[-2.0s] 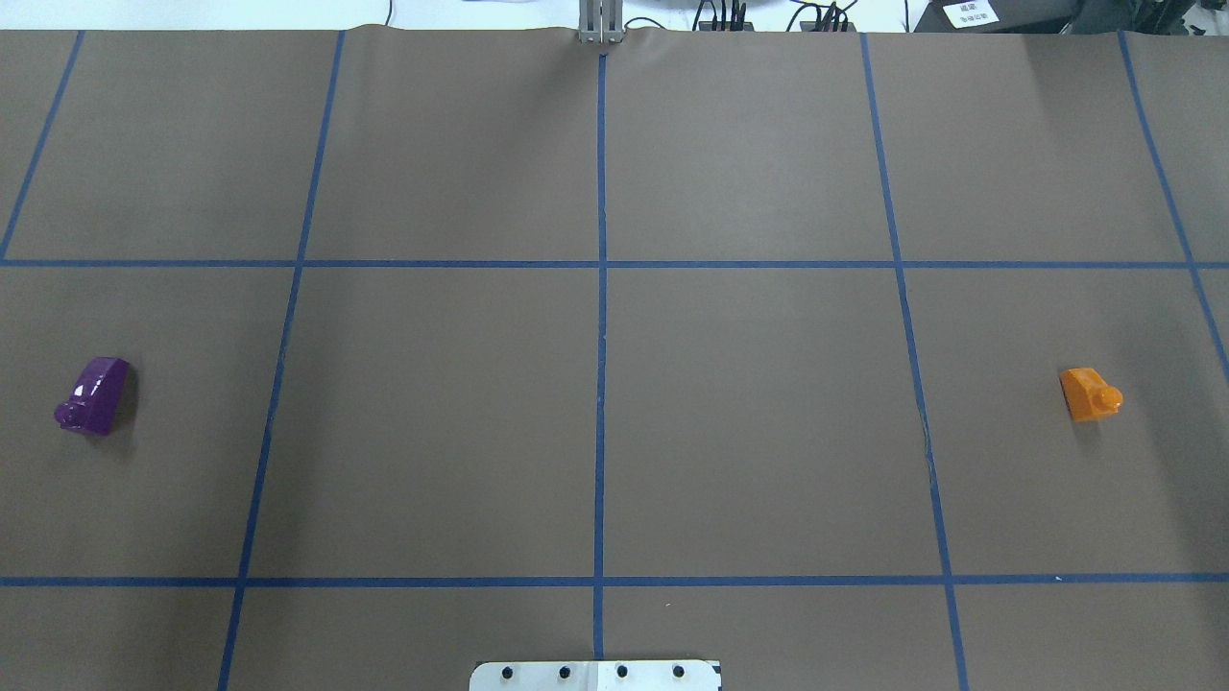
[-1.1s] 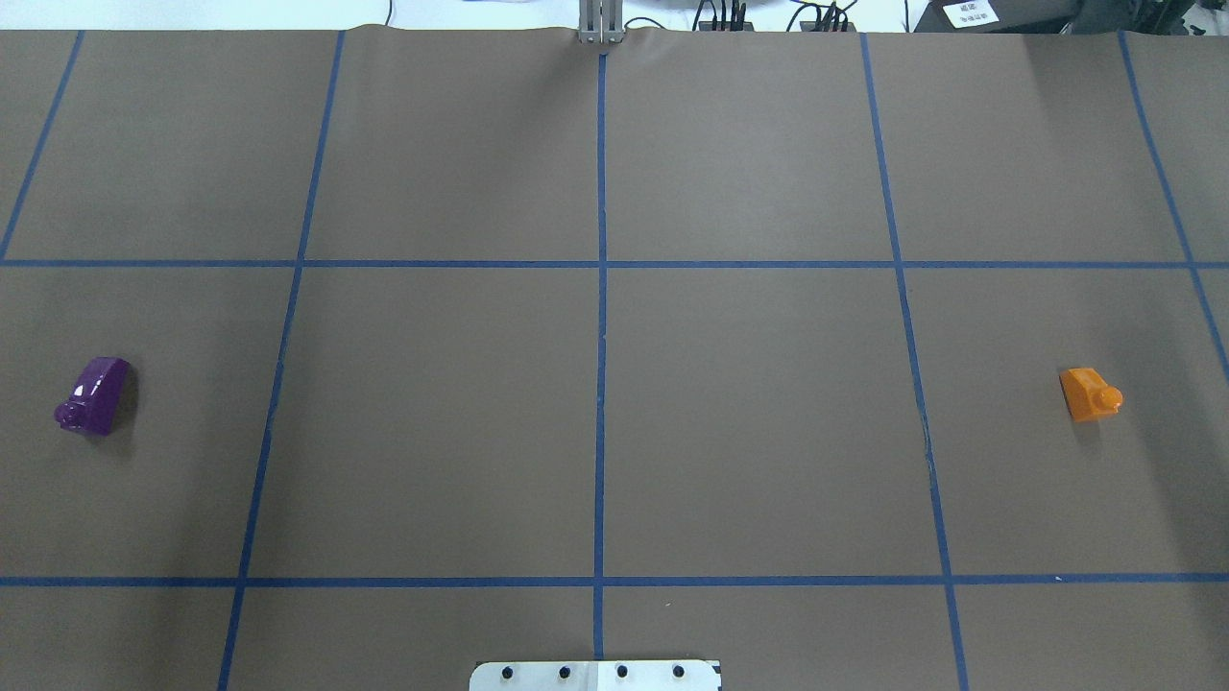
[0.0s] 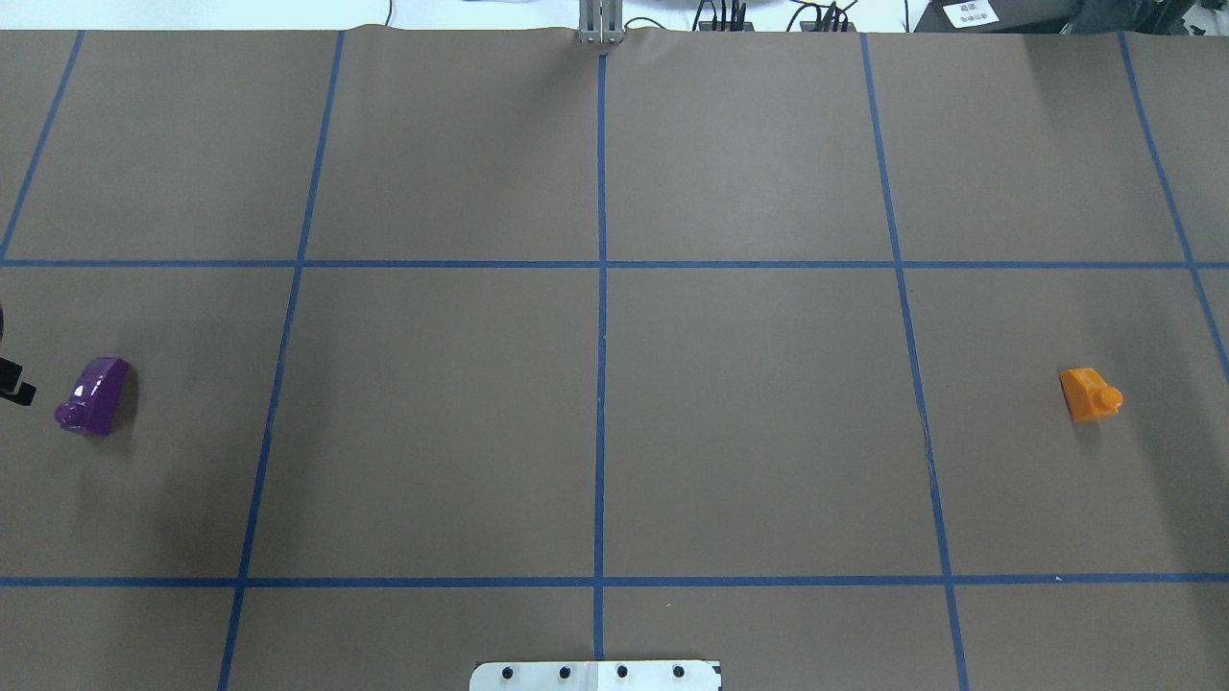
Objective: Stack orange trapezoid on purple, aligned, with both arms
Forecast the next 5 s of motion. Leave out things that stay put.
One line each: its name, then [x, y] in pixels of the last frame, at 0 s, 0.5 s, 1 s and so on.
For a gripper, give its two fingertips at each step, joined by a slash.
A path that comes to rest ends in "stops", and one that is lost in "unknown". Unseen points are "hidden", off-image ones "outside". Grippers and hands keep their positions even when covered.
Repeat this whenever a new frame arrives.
purple trapezoid block: [94, 395] [94, 396] [98, 396] [170, 384] [362, 377] [547, 389] [592, 386] [599, 382] stops
robot's left gripper: outside/[31, 403] [28, 412]/[100, 416] [76, 421]/[128, 423] [129, 403]/[156, 404] [363, 411]/[392, 411] [549, 420]/[577, 421] [583, 406]/[610, 408] [589, 404]/[615, 405] [590, 402]/[616, 403] [590, 402]/[617, 403] [574, 395]/[637, 396]

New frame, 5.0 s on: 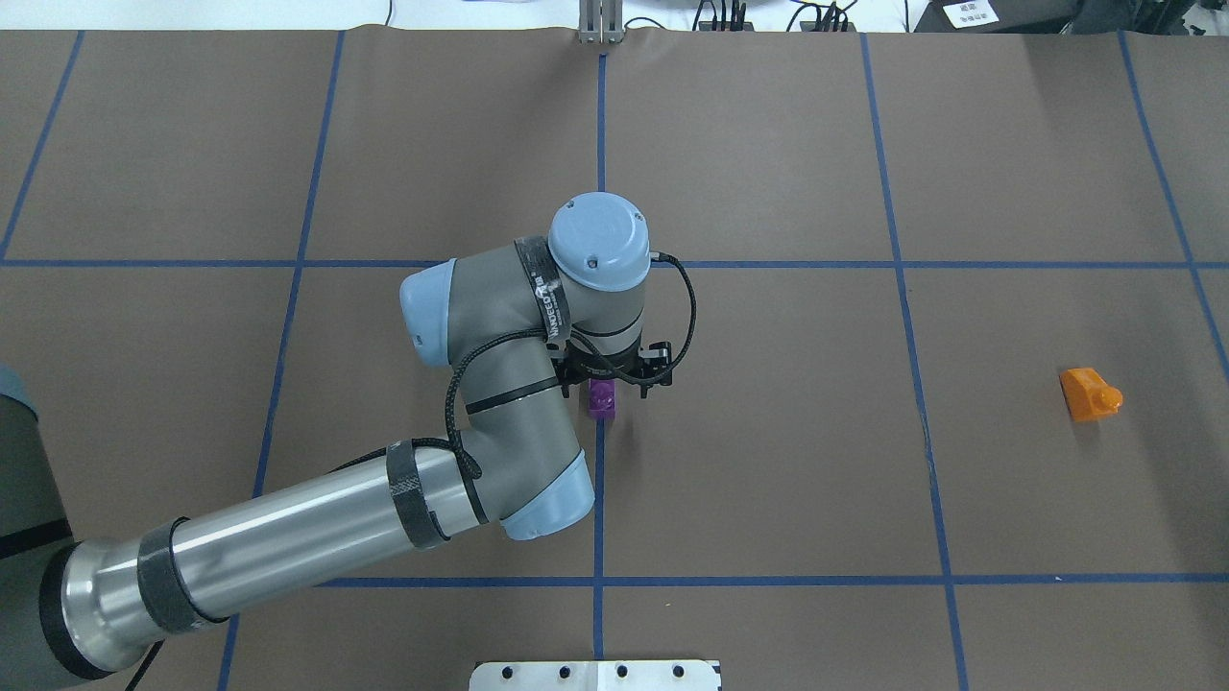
orange trapezoid block: [1091, 395] [1091, 395] [1091, 395] [1091, 395] [1091, 395] [1093, 395] [1081, 385] [1025, 357] [923, 346] [746, 362] [639, 374]
robot's left gripper: [574, 393]/[639, 394] [565, 344]/[644, 341] [544, 321]/[627, 316] [543, 322]/[626, 316] [542, 324]/[625, 318] [541, 324]/[623, 319] [541, 324]/[624, 318] [538, 323]/[621, 317] [443, 343]/[525, 345] [331, 348]/[410, 361] [294, 352]/[374, 367]
robot's right gripper: outside outside [1191, 362]/outside [1130, 386]/[1193, 374] [1068, 391]/[1135, 377] [1073, 400]/[1134, 384] [1076, 404]/[1112, 395] [1049, 392]/[1073, 386] [897, 342]/[922, 341] [690, 368]/[718, 367] [607, 393]/[636, 392]

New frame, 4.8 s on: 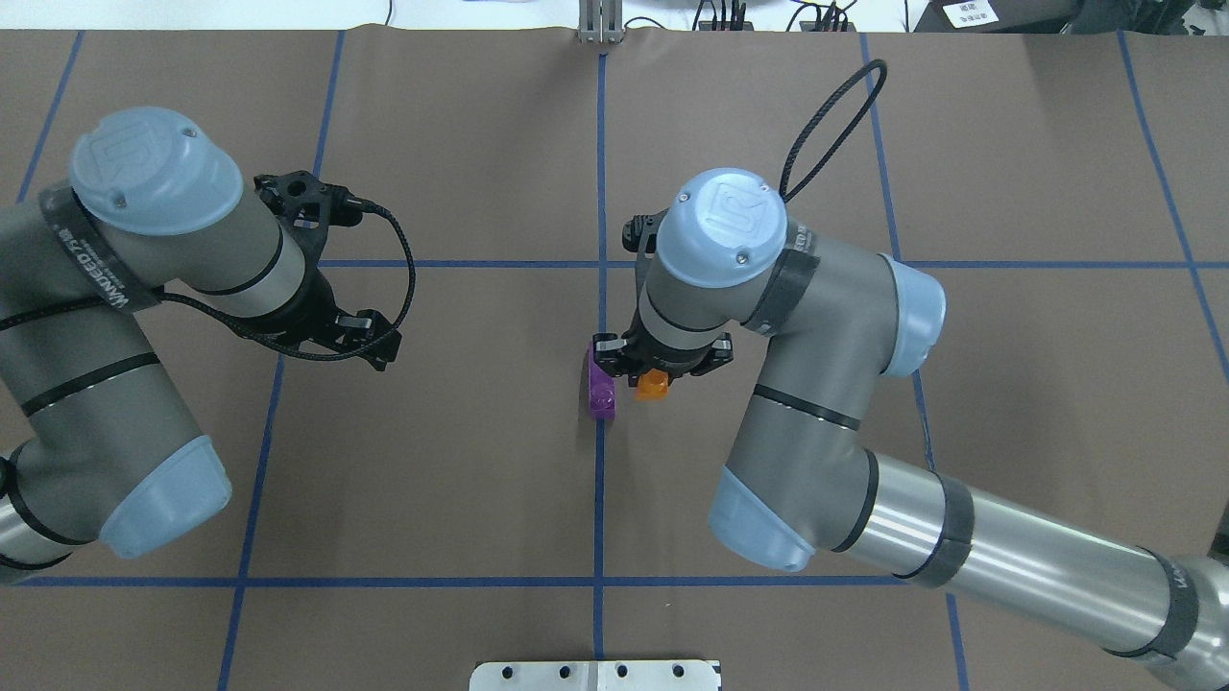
orange trapezoid block: [653, 370] [623, 378] [606, 383] stops
robot's left gripper: [299, 351]/[379, 365] [294, 353]/[374, 367] [293, 354]/[373, 368] [294, 354]/[374, 368] [295, 354]/[375, 368] [295, 354]/[375, 368] [297, 354]/[377, 368] [298, 353]/[379, 367] [299, 353]/[379, 366] [293, 348]/[373, 362] [183, 319]/[264, 342]
robot's right gripper: [625, 384]/[654, 384] [599, 395]/[628, 394] [588, 395]/[616, 394] [589, 396]/[617, 395] [593, 397]/[620, 396] [594, 401]/[622, 399] [594, 405]/[621, 402] [592, 404]/[619, 401] [586, 401]/[622, 397] [566, 383]/[642, 375] [708, 360]/[787, 353]

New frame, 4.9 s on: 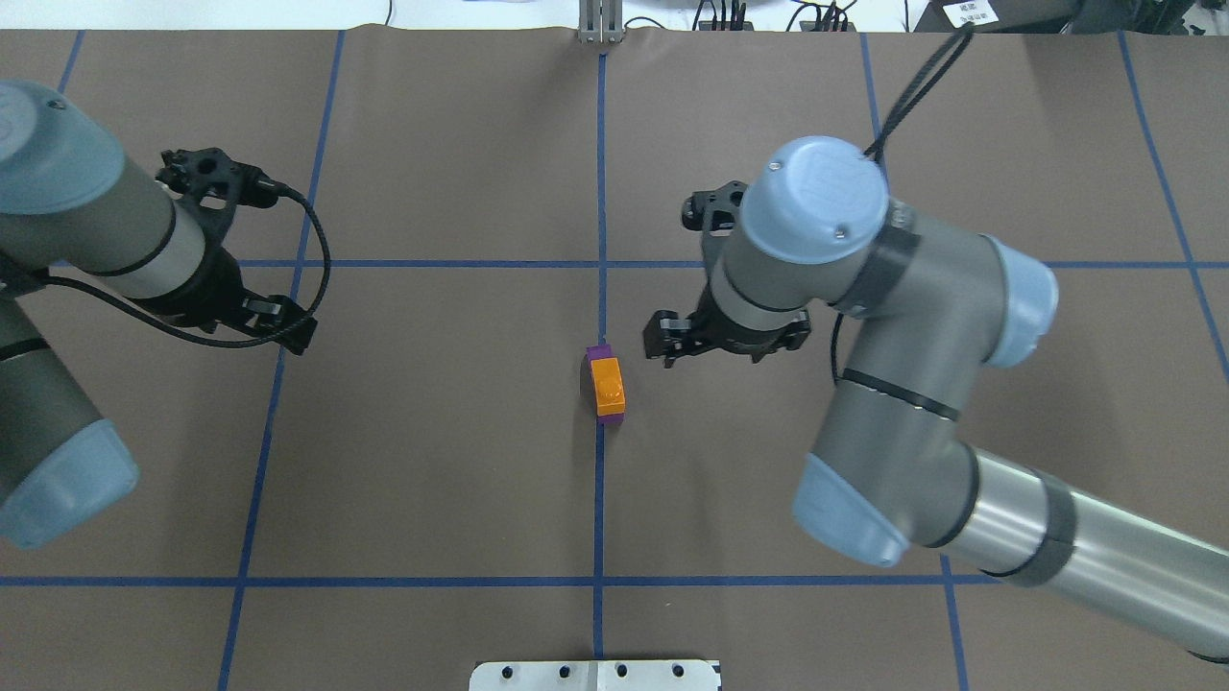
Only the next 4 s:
robot's left gripper: [219, 327]/[300, 347] outside/[76, 305] outside outside outside outside outside outside outside
robot's right gripper: [663, 362]/[743, 357] [911, 323]/[988, 311] [1227, 296]/outside outside outside outside outside outside outside

